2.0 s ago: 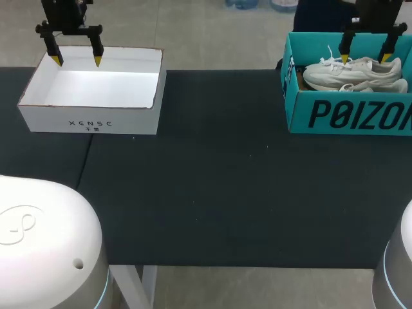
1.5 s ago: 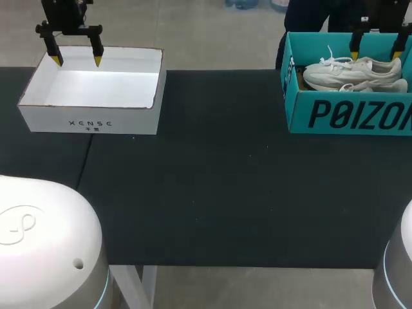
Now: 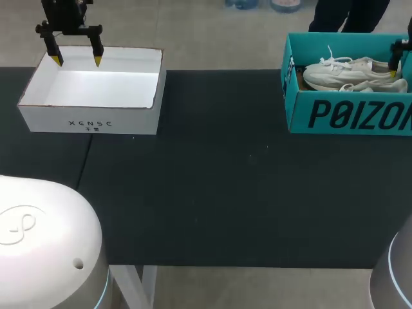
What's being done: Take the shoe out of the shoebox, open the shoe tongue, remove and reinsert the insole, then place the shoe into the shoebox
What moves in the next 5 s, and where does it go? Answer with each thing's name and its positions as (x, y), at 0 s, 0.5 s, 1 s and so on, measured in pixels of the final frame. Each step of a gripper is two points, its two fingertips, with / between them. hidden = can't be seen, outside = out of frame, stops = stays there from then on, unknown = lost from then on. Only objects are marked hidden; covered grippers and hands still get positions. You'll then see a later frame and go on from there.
white sneaker: (356, 95) (356, 95) (356, 95) (355, 94) (359, 84) (371, 61) (376, 42) (379, 35) (371, 44) (337, 82) (291, 131)
right gripper: (393, 78)/(411, 79) (384, 90)/(411, 92) (378, 103)/(411, 104) (388, 102)/(404, 103) (402, 89)/(405, 89) (411, 61)/(411, 61) (411, 38)/(411, 39) (411, 31)/(411, 32) (411, 40)/(411, 40) (391, 83)/(394, 84) (355, 137)/(362, 139)

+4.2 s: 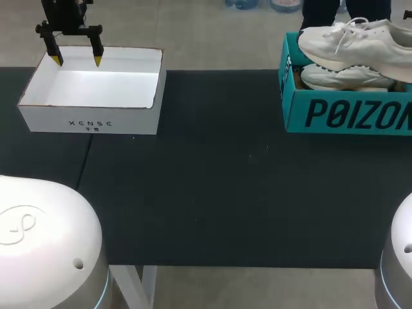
white sneaker: (366, 50) (317, 104) (277, 144) (241, 177) (225, 187) (223, 183) stops
right gripper: (411, 46)/(411, 46) (377, 107)/(382, 108) (339, 148)/(347, 149) (300, 174)/(308, 176) (281, 182)/(290, 184) (276, 176)/(285, 178) (269, 174)/(294, 172) (263, 172)/(299, 160) (269, 172)/(297, 154) (277, 169)/(291, 147) (283, 164)/(288, 139)

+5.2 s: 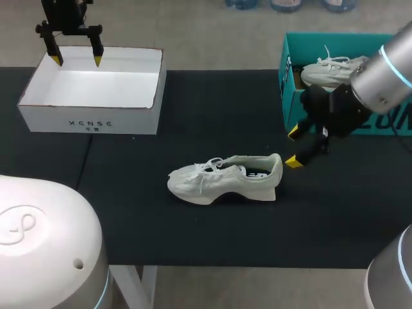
left gripper: (61, 66)/(98, 66) (61, 66)/(98, 66) (61, 66)/(98, 66) (61, 66)/(98, 66) (61, 66)/(98, 66) (61, 66)/(98, 66) (61, 66)/(98, 66) (70, 71)/(107, 71) (85, 80)/(122, 80) (100, 89)/(137, 88) (109, 91)/(147, 91)
right gripper: (285, 162)/(288, 136) (289, 164)/(289, 135) (290, 175)/(291, 145) (282, 187)/(283, 156) (272, 190)/(273, 157) (263, 192)/(265, 160) (257, 193)/(260, 163) stops

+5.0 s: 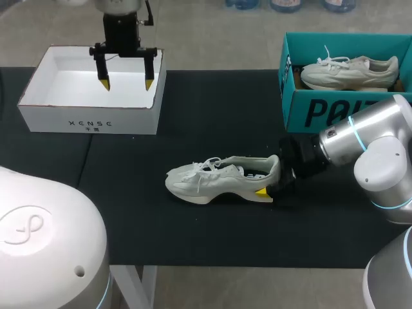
left gripper: (109, 91)/(147, 91) (130, 101)/(171, 100) (165, 118)/(206, 122) (188, 134)/(226, 142) (206, 149)/(242, 161) (216, 158)/(251, 171) (207, 163)/(244, 175) (212, 164)/(237, 170) (216, 165)/(230, 165) (207, 166)/(210, 165) (167, 180)/(171, 178)

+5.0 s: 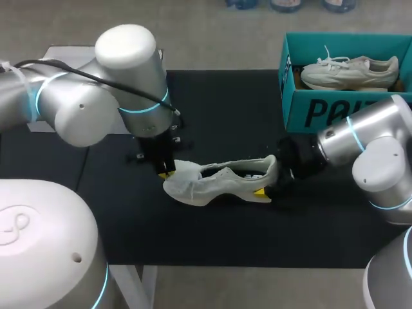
left gripper: (167, 180)/(171, 178) (158, 174)/(187, 169) (178, 163)/(200, 156) (198, 153)/(213, 143) (218, 142)/(225, 129) (226, 161)/(237, 149) (234, 170)/(243, 160) (241, 171)/(245, 165) (242, 176)/(245, 172) (239, 182)/(242, 178) (238, 187)/(241, 182)

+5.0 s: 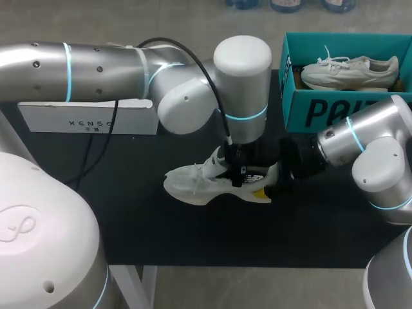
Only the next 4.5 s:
left gripper: (238, 187)/(241, 182) (232, 184)/(236, 180) (229, 183)/(232, 180) (229, 186)/(233, 180) (229, 188)/(233, 180) (229, 190)/(234, 180) (229, 191)/(234, 180) (229, 191)/(234, 180) (230, 190)/(234, 181) (232, 187)/(235, 183)

